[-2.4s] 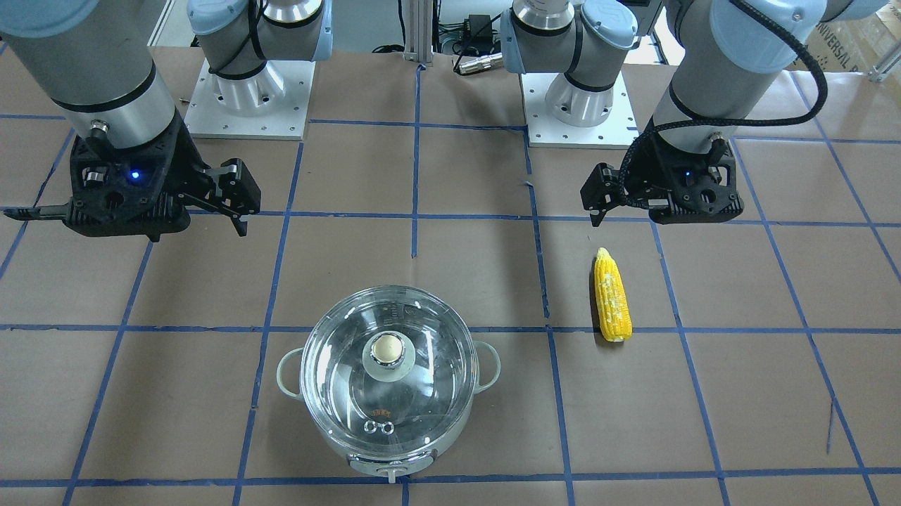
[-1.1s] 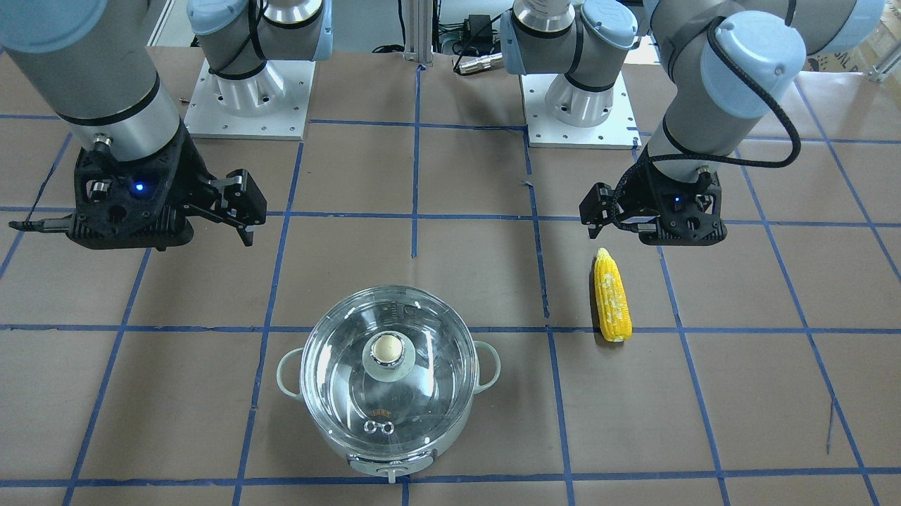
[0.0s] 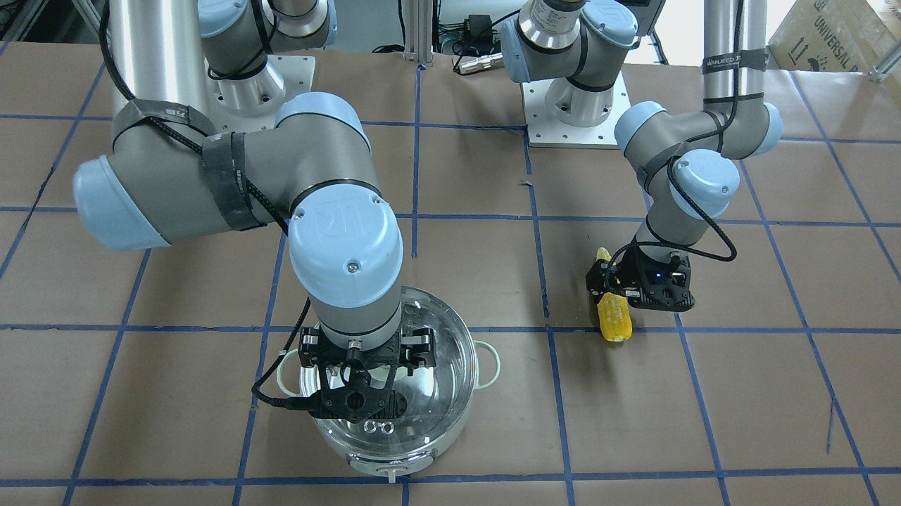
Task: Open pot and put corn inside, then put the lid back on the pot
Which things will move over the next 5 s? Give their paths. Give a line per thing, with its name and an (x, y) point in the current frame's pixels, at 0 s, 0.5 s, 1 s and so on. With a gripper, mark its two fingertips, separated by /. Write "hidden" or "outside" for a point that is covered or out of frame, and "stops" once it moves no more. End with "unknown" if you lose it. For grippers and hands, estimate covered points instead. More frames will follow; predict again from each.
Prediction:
glass pot lid: (389, 365) (389, 365) (389, 365) (381, 368) (349, 377) (305, 375) (233, 345) (161, 315) (130, 308) (113, 308) (121, 313)
yellow corn cob: (611, 295) (611, 295) (622, 291) (638, 277) (665, 232) (661, 213) (578, 260) (494, 307) (440, 341) (398, 369) (398, 374)
robot's left gripper: (646, 301)/(598, 297) (642, 307)/(596, 303) (632, 310)/(613, 309) (653, 291)/(645, 291) (698, 232)/(691, 232) (685, 221)/(678, 221) (632, 251)/(625, 251) (502, 313)/(495, 313) (408, 353)/(400, 354) (409, 362)/(400, 363) (443, 372)/(389, 378)
robot's right gripper: (412, 368)/(344, 367) (424, 364)/(361, 364) (413, 364)/(365, 364) (408, 362)/(374, 362) (405, 365)/(370, 365) (300, 382)/(261, 384) (176, 360)/(133, 362) (165, 300)/(123, 301) (141, 298)/(99, 299) (133, 298)/(93, 299) (133, 298)/(93, 299)

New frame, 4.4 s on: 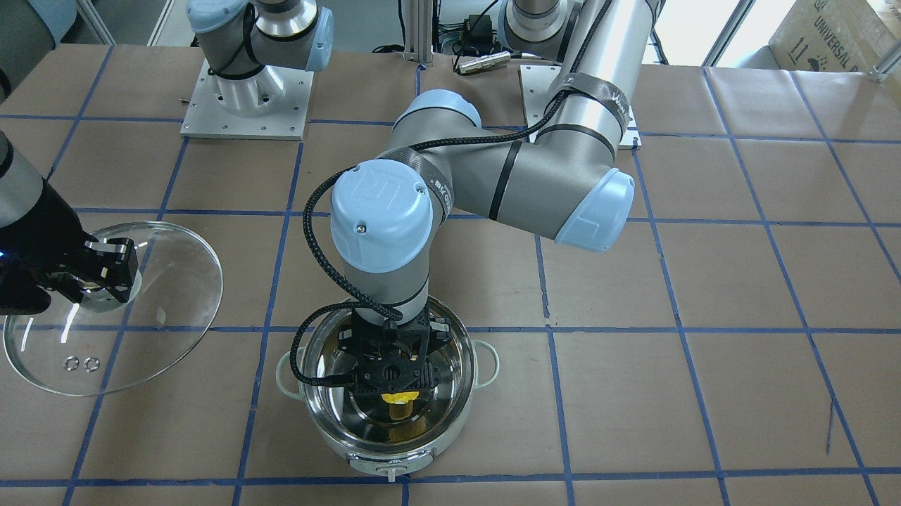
glass pot lid: (113, 308) (120, 313) (127, 318) (175, 334) (263, 362) (351, 389) (384, 380) (395, 375) (393, 373) stops
robot's left gripper: (408, 361)/(400, 361) (437, 371)/(388, 377) (504, 381)/(438, 384) (605, 324)/(539, 321) (659, 229)/(596, 230) (661, 209)/(598, 211) stops
robot's right gripper: (134, 298)/(93, 299) (133, 298)/(93, 299) (136, 300)/(94, 301) (191, 323)/(148, 323) (302, 359)/(263, 356) (378, 382)/(342, 377) (418, 372)/(385, 368) (417, 367)/(384, 362) (413, 363)/(380, 359) stops

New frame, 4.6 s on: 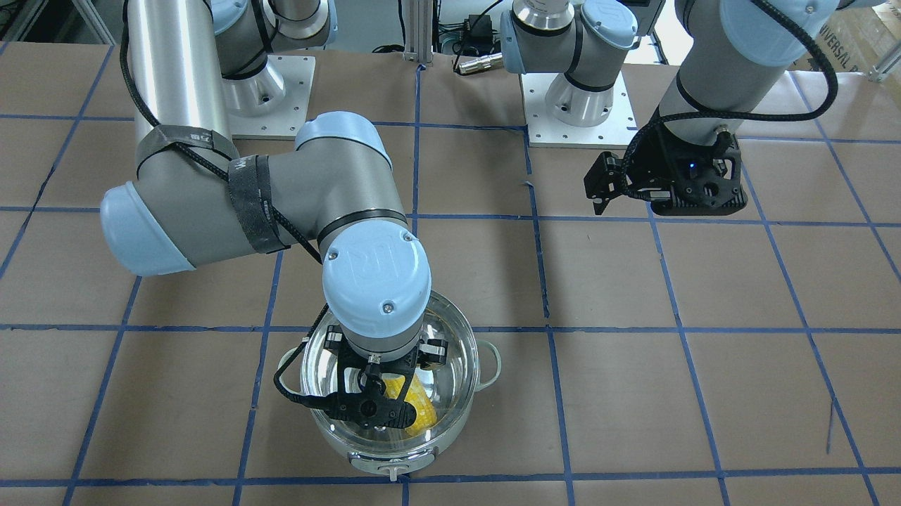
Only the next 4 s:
robot's right gripper: (410, 363)/(377, 358) (408, 364)/(375, 359) (410, 366)/(374, 361) (405, 367)/(336, 368) (292, 338)/(211, 347) (274, 256)/(200, 261) (274, 250)/(203, 256) (269, 254)/(193, 263) (271, 253)/(196, 262)

